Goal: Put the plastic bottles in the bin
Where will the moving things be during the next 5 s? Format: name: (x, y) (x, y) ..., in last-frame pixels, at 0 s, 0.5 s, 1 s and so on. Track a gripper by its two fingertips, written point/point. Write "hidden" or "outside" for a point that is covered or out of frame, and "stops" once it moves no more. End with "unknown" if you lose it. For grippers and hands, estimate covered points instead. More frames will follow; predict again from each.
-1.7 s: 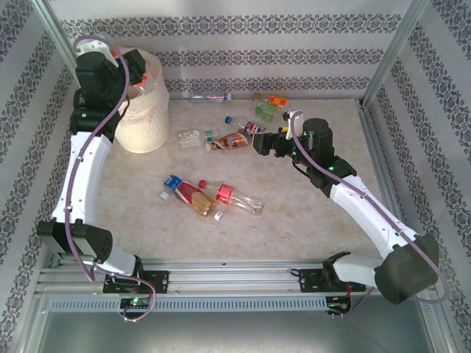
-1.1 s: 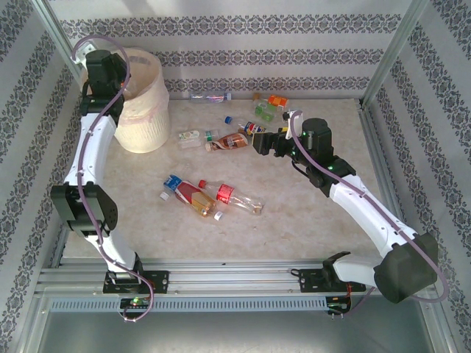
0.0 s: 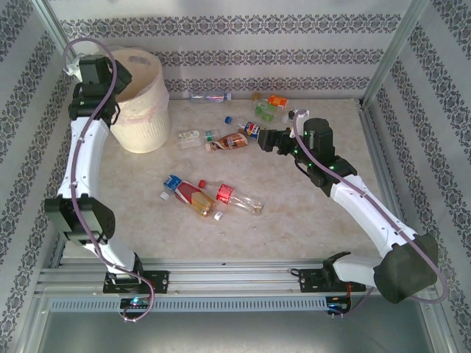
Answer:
blue-label water bottle: (174, 181) (174, 181) (174, 181) (174, 181) (174, 181) (173, 176) (174, 158) (183, 120) (154, 75) hidden hidden
robot's left gripper: (95, 92)/(117, 72) (128, 100)/(154, 87) (168, 127)/(195, 134) (175, 158)/(197, 167) (175, 165)/(193, 173) (172, 169)/(186, 174) (172, 142)/(185, 148) (181, 106)/(195, 110) (138, 48)/(155, 46) (105, 60)/(114, 48) (108, 66)/(116, 41)

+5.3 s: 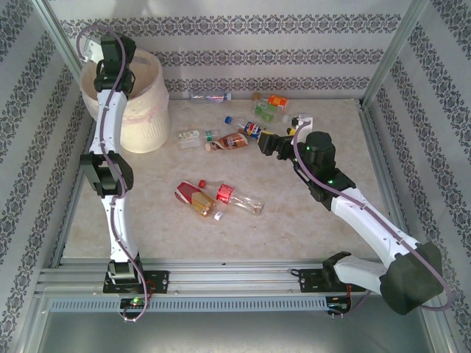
red and gold tea bottle: (197, 199) (197, 199) (197, 199) (197, 199) (197, 200) (195, 200) (190, 196) (176, 170) (157, 128) (138, 86) (127, 69)
Coca-Cola bottle with red cap: (233, 197) (233, 197) (233, 197) (233, 197) (234, 196) (236, 191) stops
robot's left gripper: (110, 67)/(119, 42) (120, 58)/(140, 38) (153, 128)/(175, 112) (164, 197)/(185, 180) (176, 201)/(194, 183) (178, 205)/(193, 190) (176, 197)/(188, 186) (161, 172)/(176, 162) (146, 125)/(164, 117) (116, 68)/(135, 57) (87, 43)/(106, 33)
robot's right gripper: (263, 132)/(287, 130) (269, 143)/(292, 142) (238, 180)/(256, 165) (236, 180)/(253, 163) (238, 169)/(257, 153) (241, 170)/(260, 153) (235, 181)/(252, 162) (233, 189)/(248, 170) (233, 170)/(252, 152) (235, 150)/(260, 137) (236, 149)/(261, 136)

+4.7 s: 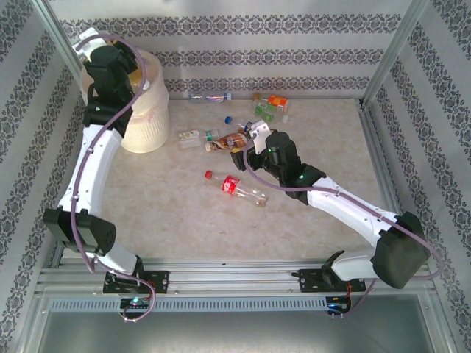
red and gold tea bottle: (130, 69) (126, 70) (129, 76) (138, 88) stops
green-label bottle: (269, 112) (269, 112) (269, 112) (269, 112) (269, 112) (269, 112) (268, 112) (267, 112) (263, 114) (272, 107) (285, 97)
robot's left gripper: (97, 55)/(116, 43) (89, 43)/(109, 36) (116, 56)/(137, 56) (128, 55)/(155, 56) (135, 63)/(159, 54) (159, 96)/(178, 84) (162, 126)/(180, 112) (159, 129)/(177, 114) (157, 132)/(175, 117) (157, 134)/(176, 120) (181, 128)/(198, 118)
robot's right gripper: (236, 149)/(260, 136) (236, 149)/(262, 136) (237, 148)/(262, 135) (239, 146)/(264, 135) (260, 138)/(286, 136) (265, 132)/(287, 126) (278, 117)/(295, 111) (272, 122)/(286, 113) (267, 122)/(276, 113) (272, 124)/(280, 118) (286, 112)/(298, 110)

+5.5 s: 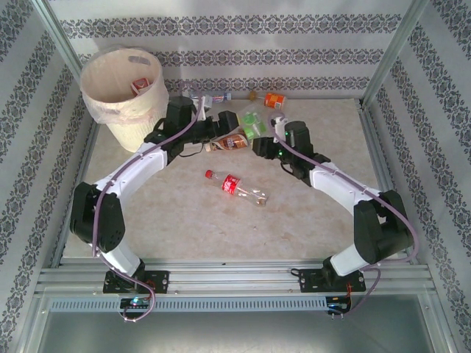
green-label bottle: (255, 126) (240, 136) (235, 137) (219, 128) (180, 96) (139, 64) (124, 69) (123, 84) stops
robot's left gripper: (223, 130)/(239, 122) (224, 131)/(244, 123) (229, 130)/(241, 124) (216, 123)/(228, 119) (163, 78)/(177, 73) (116, 50)/(129, 41) (101, 68)/(107, 54) (98, 66)/(103, 40) (101, 61)/(112, 36) (137, 81)/(156, 61) (157, 110)/(179, 95)
robot's right gripper: (256, 141)/(265, 140) (241, 150)/(250, 148) (235, 151)/(247, 147) (246, 132)/(266, 127) (268, 126)/(289, 130) (269, 125)/(291, 130) (271, 127)/(292, 131) (273, 129)/(294, 134) (278, 133)/(301, 138) (281, 139)/(304, 145) (259, 164)/(281, 164)

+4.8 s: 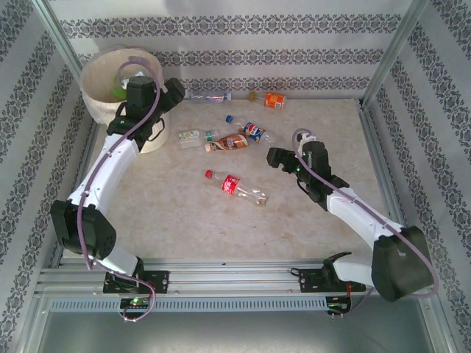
Coca-Cola bottle with red cap: (238, 188) (238, 188) (235, 189) (233, 173) (230, 158) (225, 145) (219, 138) (209, 126) (187, 102) (152, 64) (123, 55)
robot's left gripper: (155, 102)/(176, 86) (158, 112)/(179, 97) (157, 119)/(179, 104) (163, 137)/(184, 122) (182, 137)/(201, 127) (209, 141)/(224, 135) (217, 138)/(227, 134) (213, 131)/(222, 127) (194, 116)/(204, 112) (144, 63)/(160, 60) (95, 40)/(112, 35)
robot's right gripper: (272, 150)/(294, 155) (245, 188)/(266, 181) (240, 205)/(259, 192) (245, 204)/(256, 195) (236, 181)/(249, 174) (226, 169)/(238, 163) (220, 163)/(232, 157) (223, 156)/(241, 146) (251, 133)/(276, 125) (260, 131)/(285, 129) (258, 133)/(282, 133)

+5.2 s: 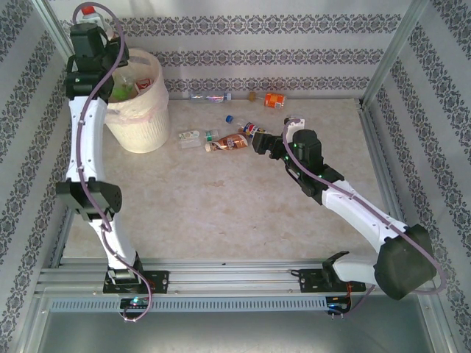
Coca-Cola bottle with red cap: (112, 51) (133, 66) (138, 78) (135, 83) stops
brown coffee bottle: (228, 143) (228, 143) (228, 143) (228, 143) (228, 143) (228, 143) (227, 141) (225, 138) (222, 135) (202, 117) (170, 94)
robot's left gripper: (101, 48)/(117, 44) (120, 62)/(136, 59) (130, 69)/(152, 64) (131, 67)/(154, 59) (186, 80)/(210, 87) (219, 122)/(234, 137) (227, 132)/(238, 151) (229, 138)/(236, 151) (222, 138)/(231, 148) (202, 110)/(215, 115) (147, 77)/(162, 75)
robot's right gripper: (258, 134)/(281, 135) (257, 134)/(280, 137) (256, 133)/(279, 136) (256, 135)/(279, 138) (262, 132)/(285, 138) (274, 137)/(297, 143) (282, 140)/(307, 145) (288, 142)/(313, 148) (285, 141)/(310, 146) (272, 140)/(298, 142) (263, 135)/(288, 137)

